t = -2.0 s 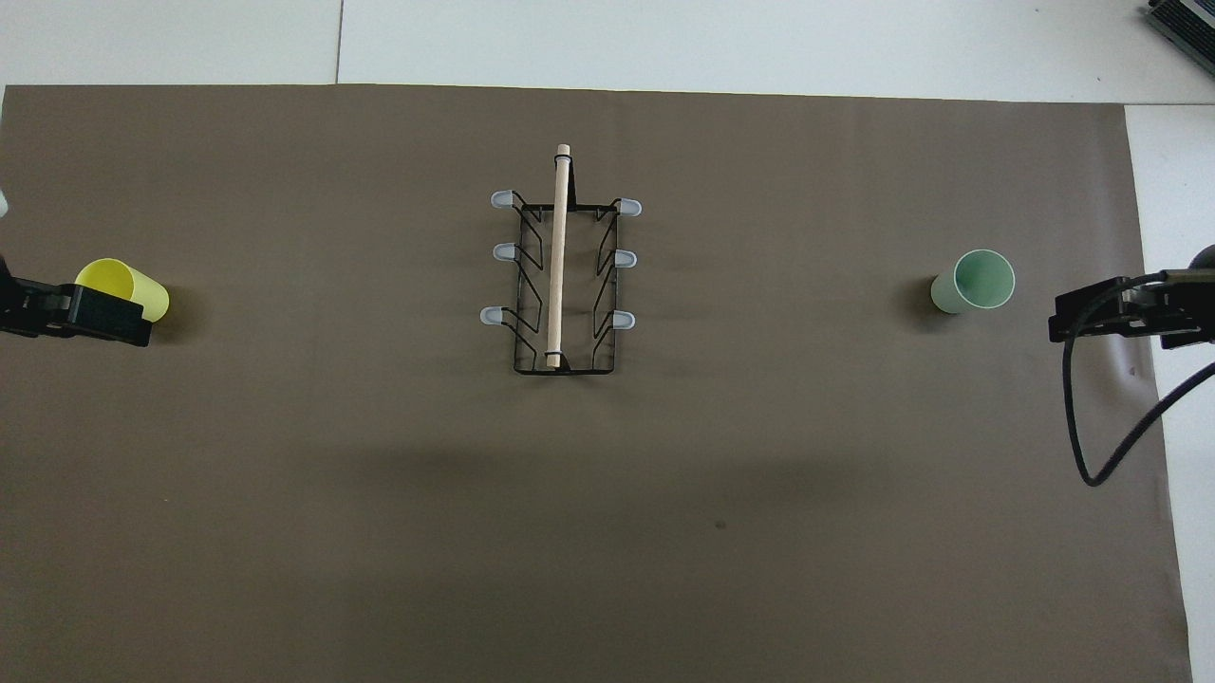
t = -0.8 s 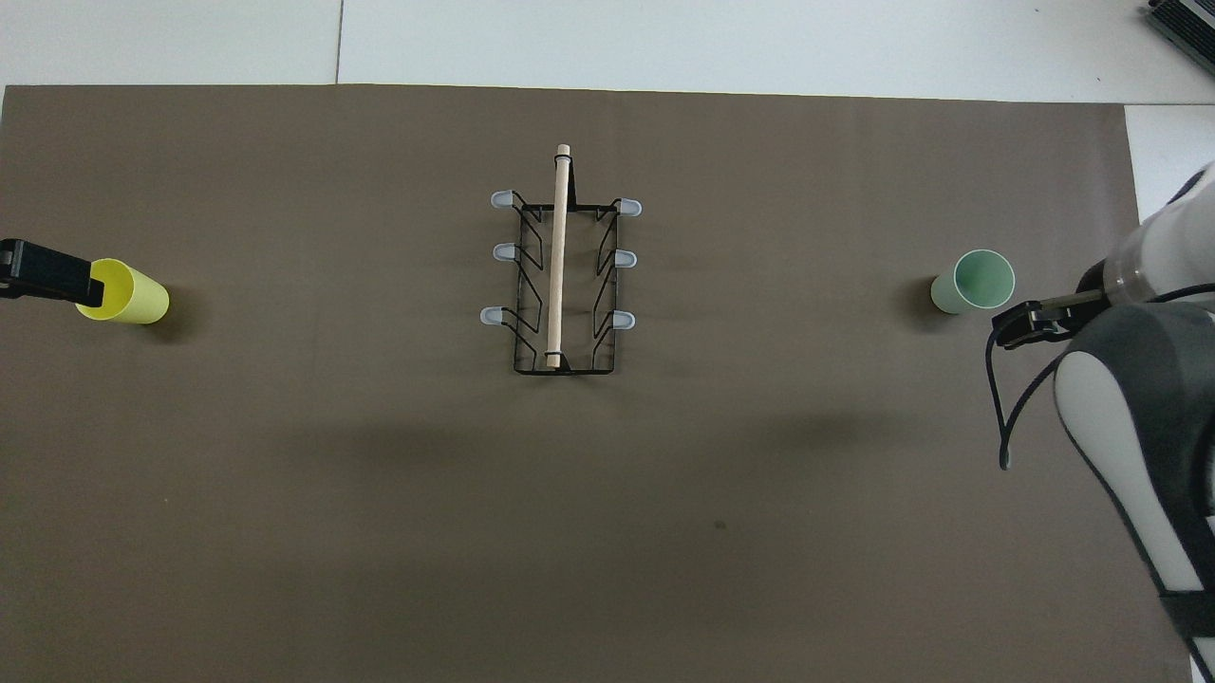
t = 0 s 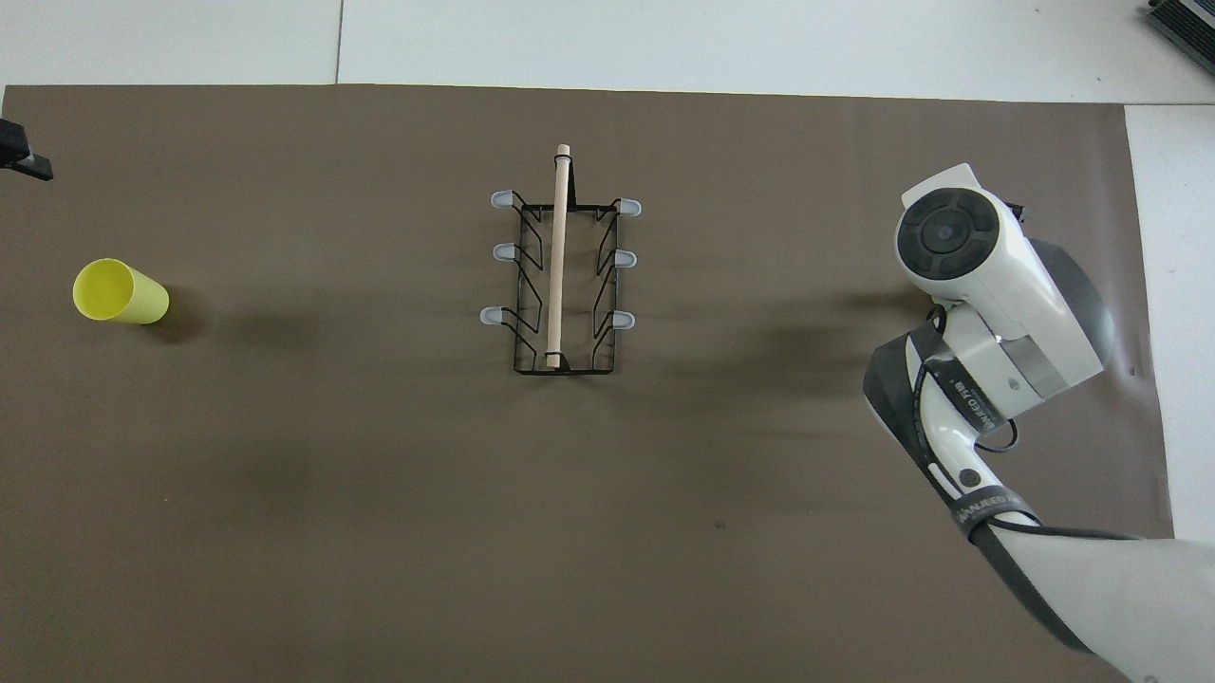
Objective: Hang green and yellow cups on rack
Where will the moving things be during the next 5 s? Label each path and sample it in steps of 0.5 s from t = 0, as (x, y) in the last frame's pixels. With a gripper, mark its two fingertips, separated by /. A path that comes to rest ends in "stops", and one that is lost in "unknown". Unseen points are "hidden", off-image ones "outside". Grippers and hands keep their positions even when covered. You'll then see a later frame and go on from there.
yellow cup: (120, 292) (120, 292) (120, 292) (120, 292) (120, 292) (120, 292) (120, 292) (123, 285) (114, 273) (68, 236) (44, 212)
green cup: hidden (974, 283) (974, 283) (974, 283) (974, 283) (982, 279) (987, 267) (1013, 256) hidden (917, 292) (873, 274)
robot's left gripper: (40, 169)/outside (24, 198)/outside (20, 220)/outside (30, 223)/(34, 293) (52, 273)/(75, 332) (65, 279)/(96, 335) (107, 271)/(143, 321) (127, 266)/(163, 313) (131, 262)/(159, 297) (86, 213)/(118, 256) (56, 191)/(87, 243)
robot's right gripper: (1009, 241)/(978, 311) (940, 254)/(955, 321) (932, 255)/(956, 318) (938, 253)/(960, 315) (954, 248)/(976, 310) (966, 246)/(988, 302) (974, 244)/(989, 288) (998, 233)/(1000, 284) (1001, 248)/(992, 303) (953, 270)/(934, 323) (882, 257)/(857, 306)

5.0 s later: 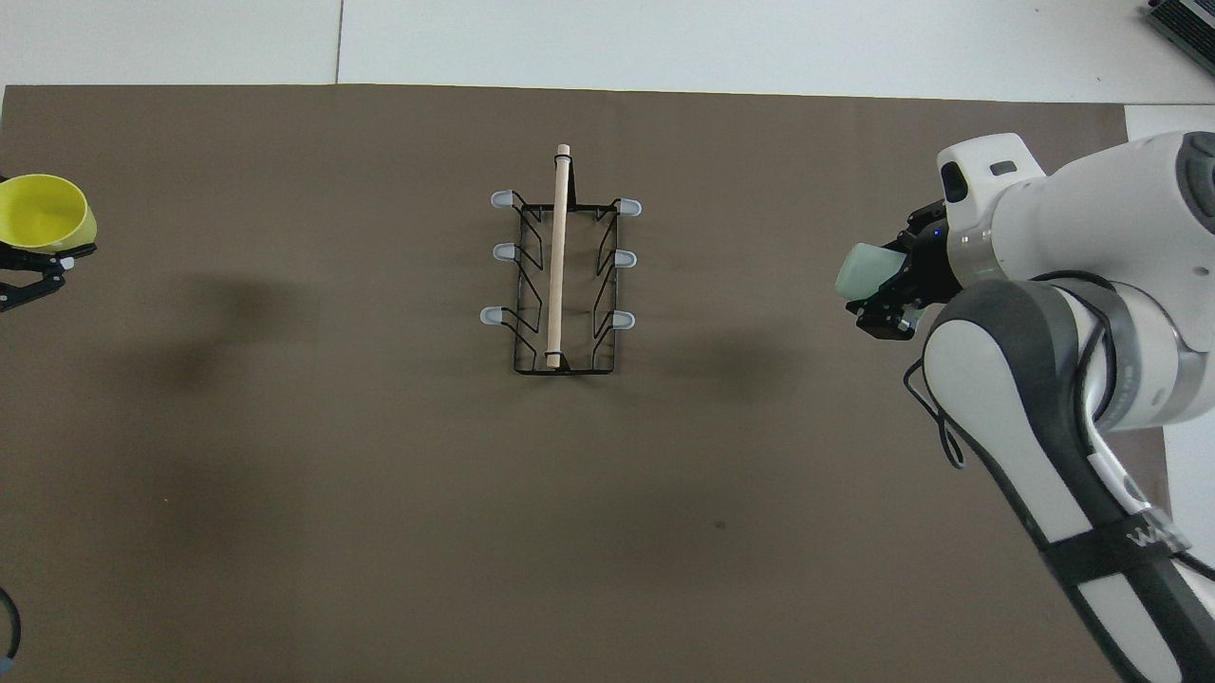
yellow cup: (44, 212) (52, 198) (109, 205) (179, 225) (268, 237) (326, 216) (374, 222) (408, 248) (416, 262) (422, 273) (445, 285)
green cup: (873, 275) (838, 247) (817, 234) (767, 255) (714, 274) (658, 295) (631, 298) (622, 299) (622, 295) (623, 290) (618, 309)
robot's left gripper: (55, 191)/(86, 243) (65, 164)/(84, 225) (119, 162)/(116, 225) (177, 172)/(156, 231) (269, 185)/(239, 237) (318, 163)/(275, 206) (385, 183)/(333, 215) (435, 214)/(380, 242) (438, 223)/(385, 253) (433, 234)/(383, 266) (458, 249)/(411, 278)
robot's right gripper: (884, 258)/(859, 307) (836, 234)/(809, 282) (810, 220)/(780, 262) (773, 226)/(742, 267) (708, 242)/(672, 282) (651, 270)/(615, 308) (625, 269)/(589, 309) (618, 271)/(584, 311) (619, 260)/(584, 302) (623, 257)/(589, 298) (625, 261)/(586, 308)

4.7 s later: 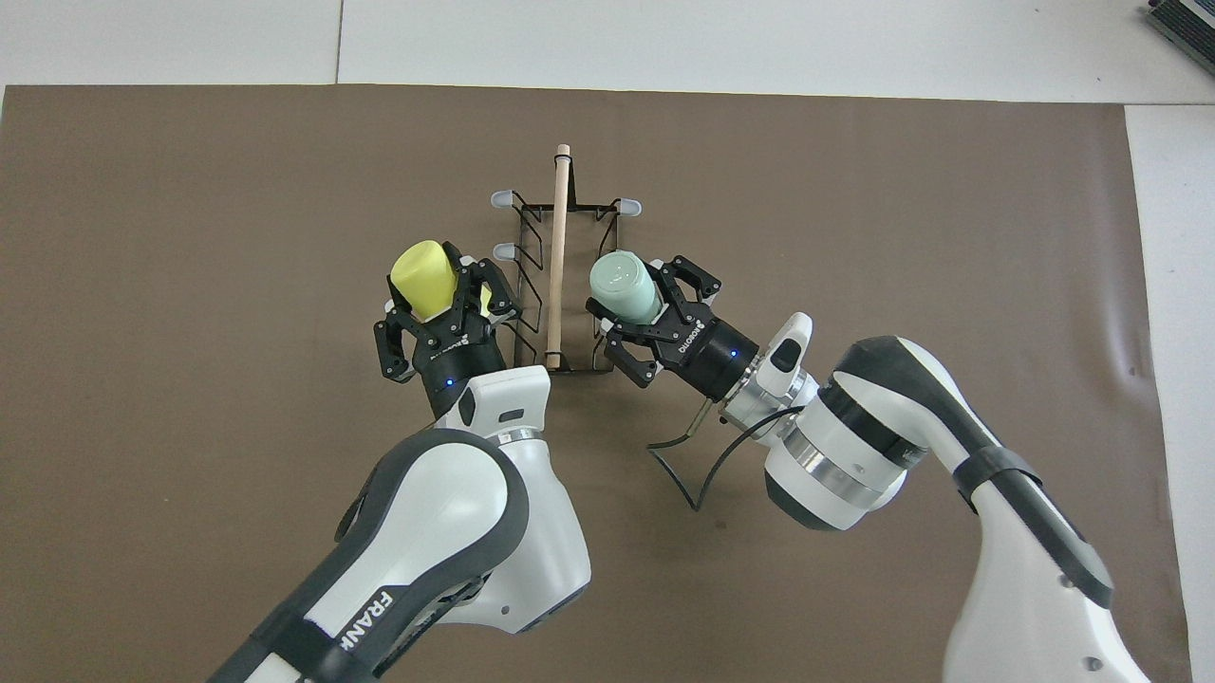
yellow cup: (435, 283) (452, 286) (483, 299) (498, 316) (502, 325) (503, 328) hidden (503, 328) stops
green cup: (623, 290) (614, 324) stops
robot's left gripper: (446, 244)/(397, 274) (460, 247)/(414, 275) (495, 260)/(448, 286) (501, 260)/(441, 295) (512, 257)/(444, 297) (509, 245)/(436, 287) (453, 194)/(372, 230) (364, 165)/(269, 184) (225, 204)/(118, 201) (170, 240)/(64, 226) (152, 289)/(50, 268)
robot's right gripper: (623, 258)/(589, 299) (633, 259)/(587, 315) (649, 243)/(599, 299) (709, 213)/(658, 270) (774, 186)/(727, 248) (836, 166)/(793, 235) (880, 161)/(836, 232) (951, 170)/(897, 237) (1022, 177)/(954, 240) (1085, 191)/(1005, 253) (1124, 247)/(1021, 283)

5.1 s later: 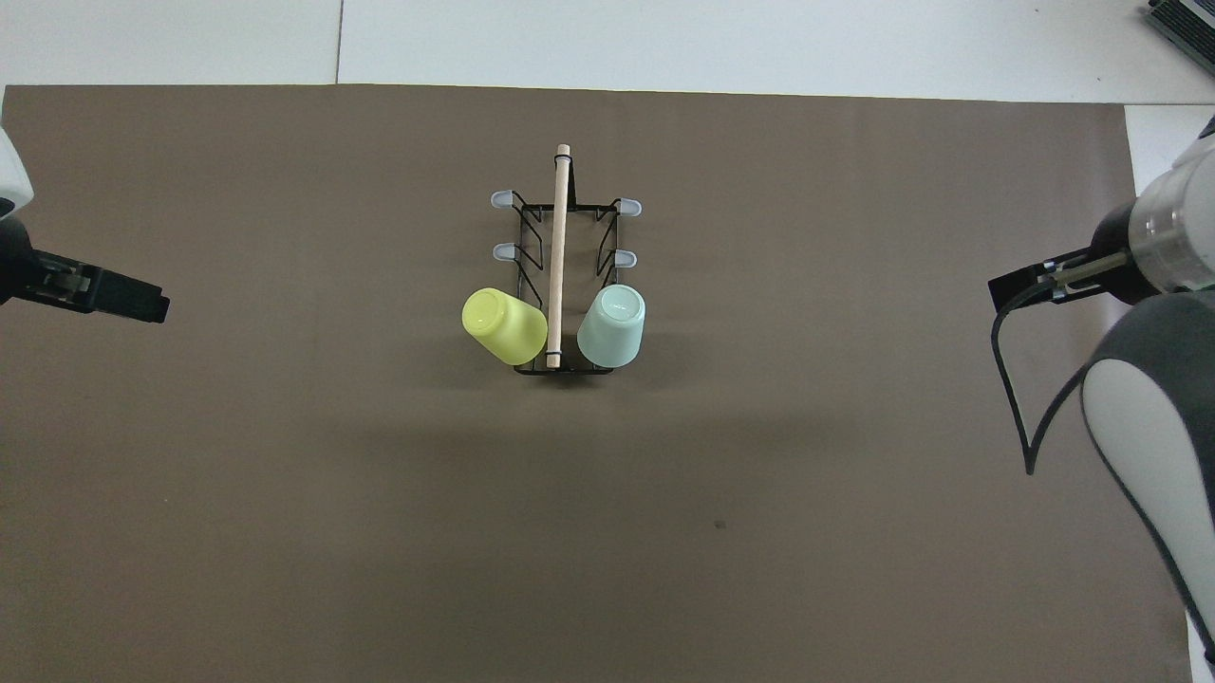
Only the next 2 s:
robot's left gripper: (156, 307)/(56, 287) (160, 329)/(61, 313) (170, 332)/(69, 315) (165, 332)/(63, 316) (149, 319)/(43, 302)
robot's right gripper: (1117, 269)/(1011, 295) (1138, 321)/(1031, 320) (1160, 334)/(1054, 332) (1137, 336)/(1035, 338) (1100, 342)/(1000, 346)

